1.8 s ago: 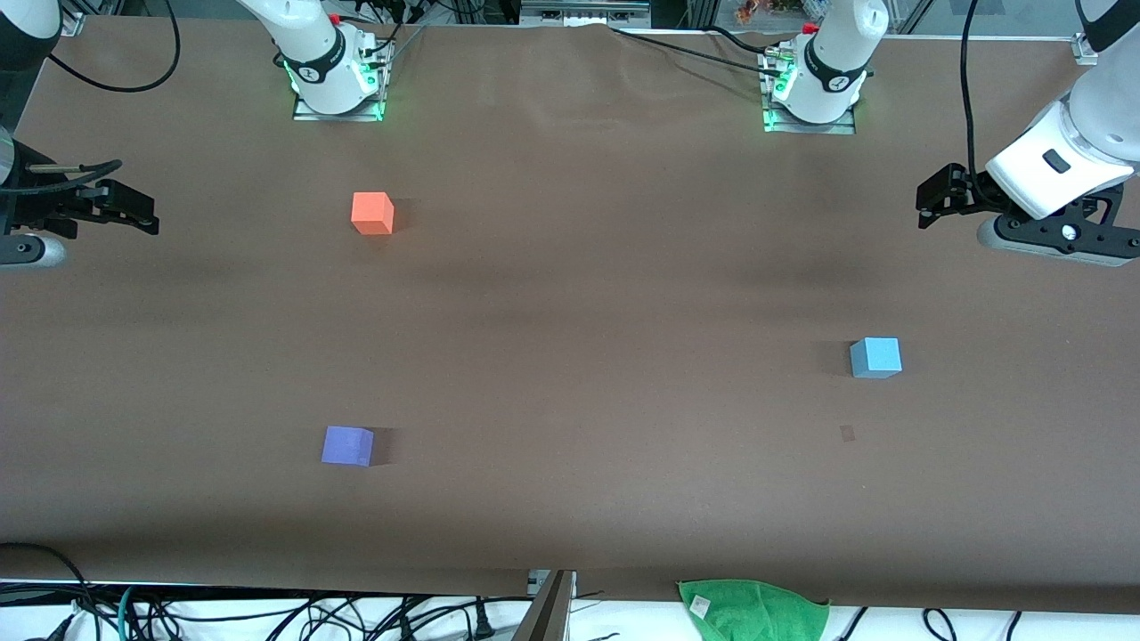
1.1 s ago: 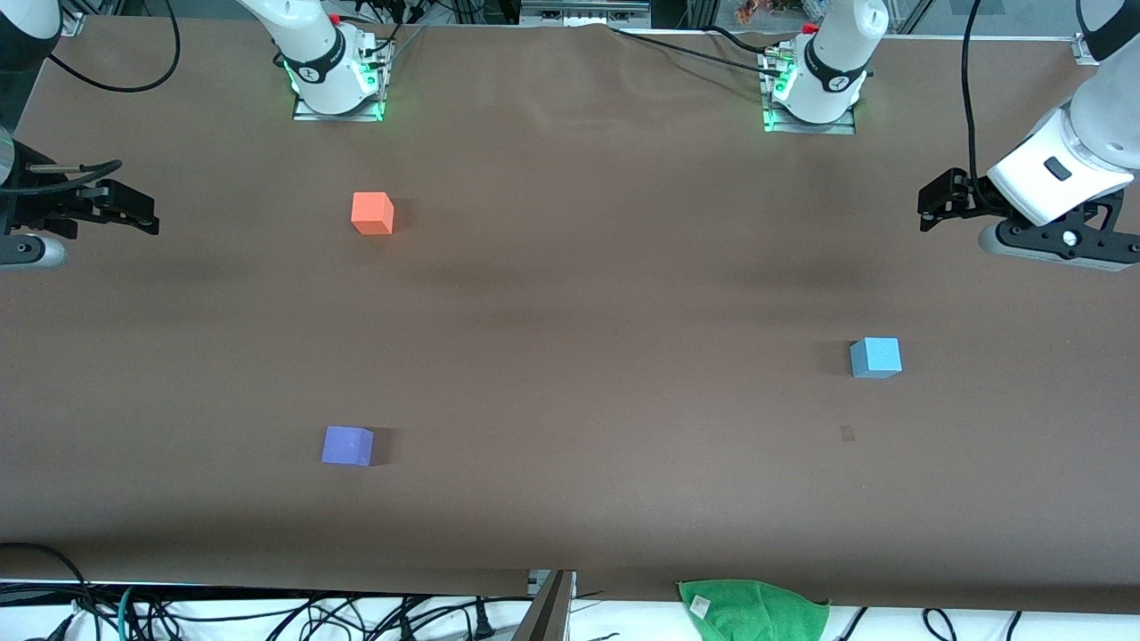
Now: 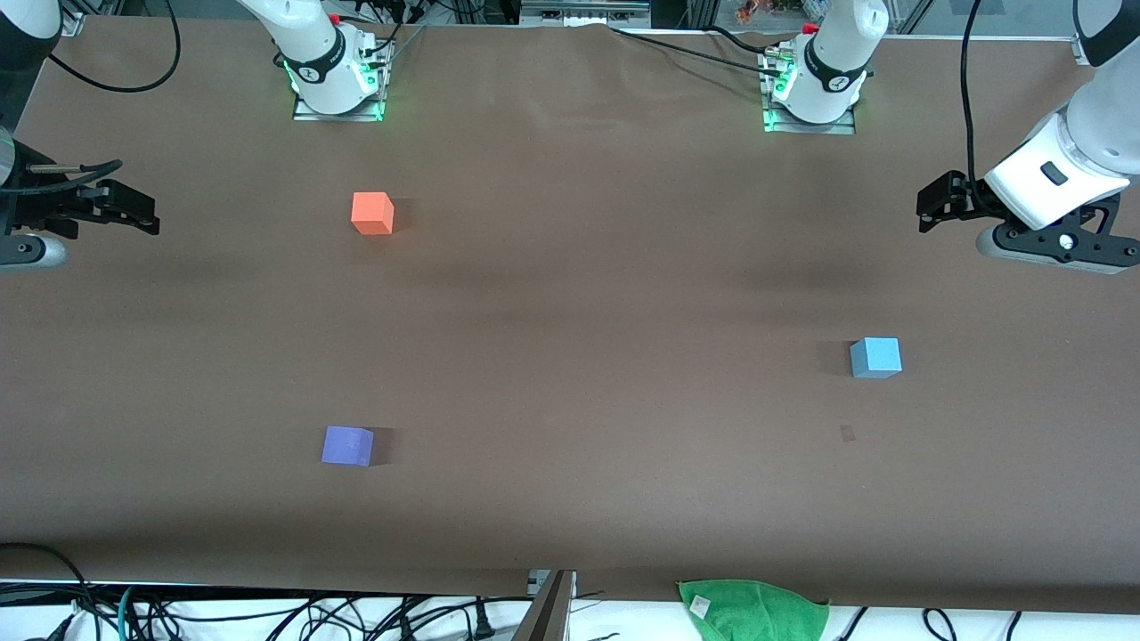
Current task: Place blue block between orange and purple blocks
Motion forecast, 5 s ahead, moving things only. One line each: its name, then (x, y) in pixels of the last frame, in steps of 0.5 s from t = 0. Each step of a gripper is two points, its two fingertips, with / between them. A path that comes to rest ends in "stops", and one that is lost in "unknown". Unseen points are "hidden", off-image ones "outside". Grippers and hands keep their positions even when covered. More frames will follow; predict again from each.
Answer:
robot's left gripper: (924, 225)/(999, 237) (920, 230)/(995, 242) (919, 232)/(993, 244) (913, 240)/(986, 251) (911, 293)/(978, 302) (889, 346)/(946, 353) (867, 341)/(918, 348) (858, 351)/(907, 356) (855, 359)/(890, 362) (857, 358)/(887, 362) (774, 332)/(805, 342)

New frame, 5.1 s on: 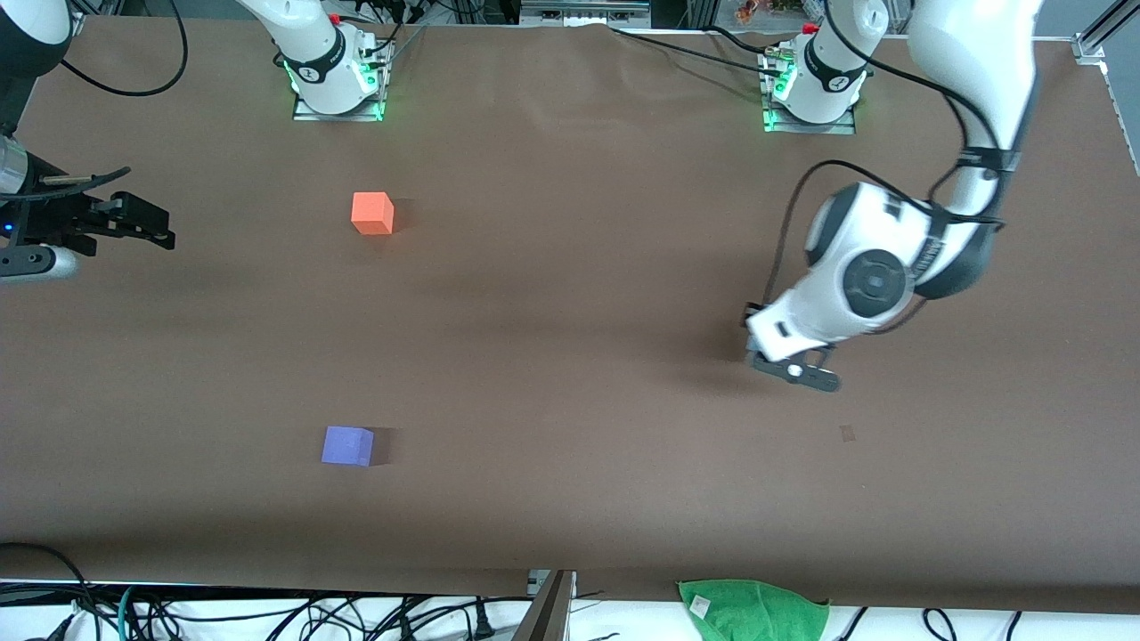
robot's left gripper: (752, 329)/(783, 339) (611, 318)/(642, 322) (564, 308)/(592, 309) (554, 317)/(600, 317) (596, 309)/(650, 307) (737, 297)/(801, 301) (866, 302)/(933, 315) (918, 272)/(993, 283) (921, 242)/(995, 252) (919, 241)/(992, 249) (915, 236)/(987, 243)
robot's right gripper: (98, 249)/(169, 243) (108, 260)/(178, 254) (128, 276)/(195, 270) (149, 294)/(212, 288) (240, 309)/(301, 306) (356, 317)/(413, 320) (462, 318)/(515, 324) (527, 319)/(577, 324) (543, 311)/(591, 315) stops

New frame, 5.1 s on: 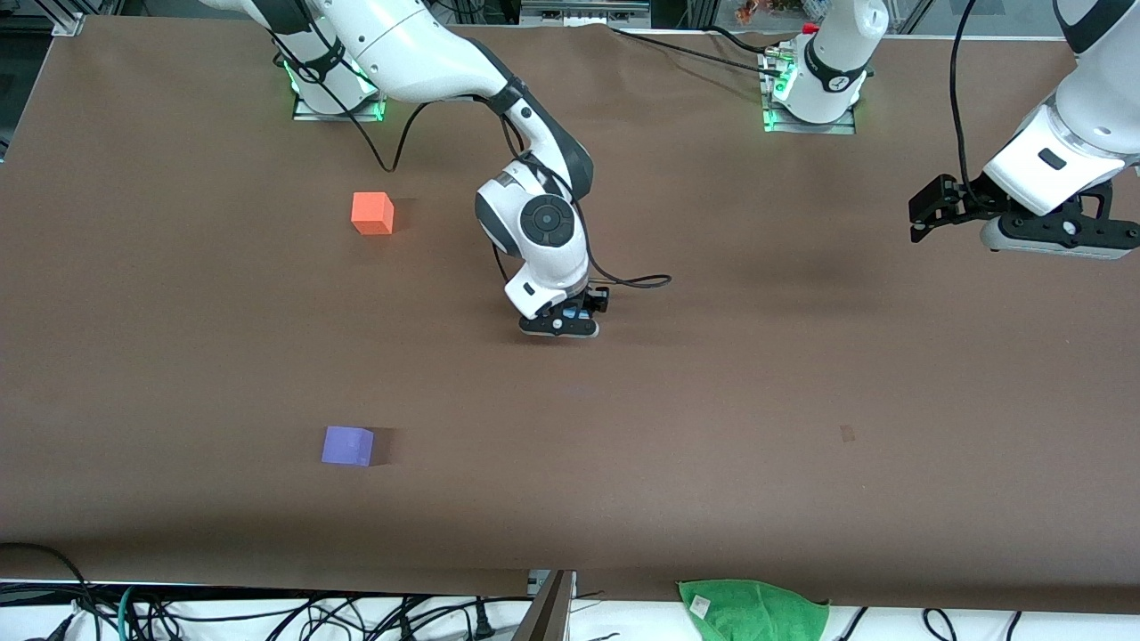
light blue block: (574, 304) hidden hidden (384, 336) (350, 322) (357, 313) stops
robot's right gripper: (553, 311)/(590, 313) (554, 320)/(582, 322) (478, 337)/(510, 336) (360, 347)/(393, 346) (329, 333)/(359, 334) (340, 320)/(368, 322) (338, 319)/(369, 320) (312, 325)/(361, 324) (222, 311)/(280, 307) (169, 279)/(234, 275) (145, 250)/(216, 245)

